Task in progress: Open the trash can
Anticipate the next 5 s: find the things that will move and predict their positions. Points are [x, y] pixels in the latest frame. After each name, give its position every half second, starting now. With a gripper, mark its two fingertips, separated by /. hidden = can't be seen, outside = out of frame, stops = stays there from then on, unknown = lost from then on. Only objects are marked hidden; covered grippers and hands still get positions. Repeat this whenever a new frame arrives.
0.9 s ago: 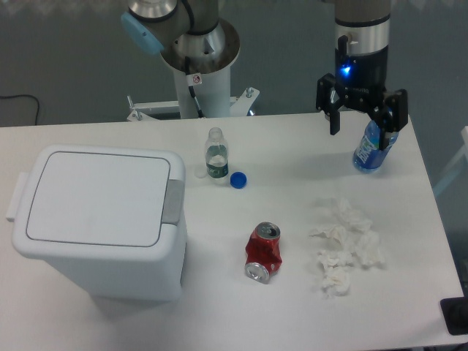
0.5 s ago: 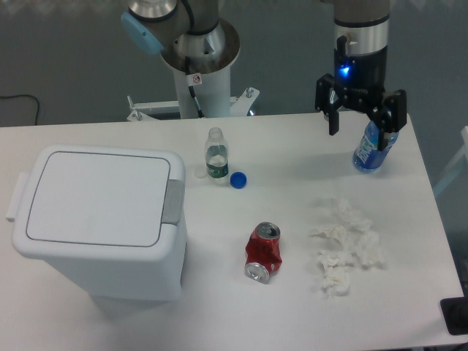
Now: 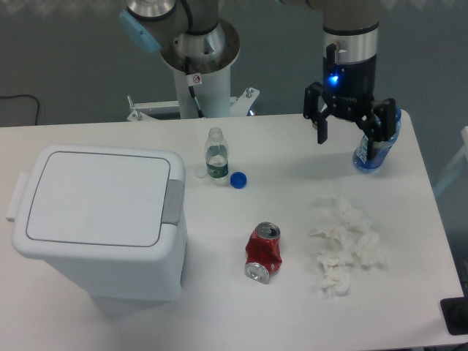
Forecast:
gripper: [369, 158]/[324, 143] [357, 174]/[304, 164] [325, 190]/[267, 183] [278, 201]/[221, 191] [243, 214]/[188, 201] [229, 220]/[176, 205] [229, 223]/[176, 208] [228, 225]/[175, 210] stops

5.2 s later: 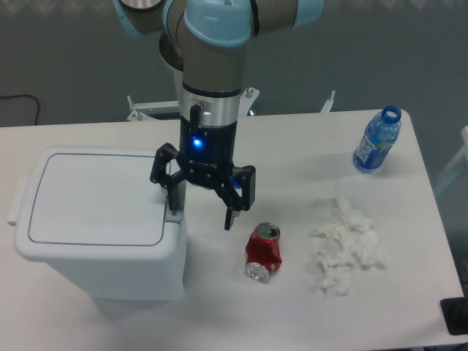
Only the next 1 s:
white lidded trash can: [102, 223] [102, 222] [97, 209]

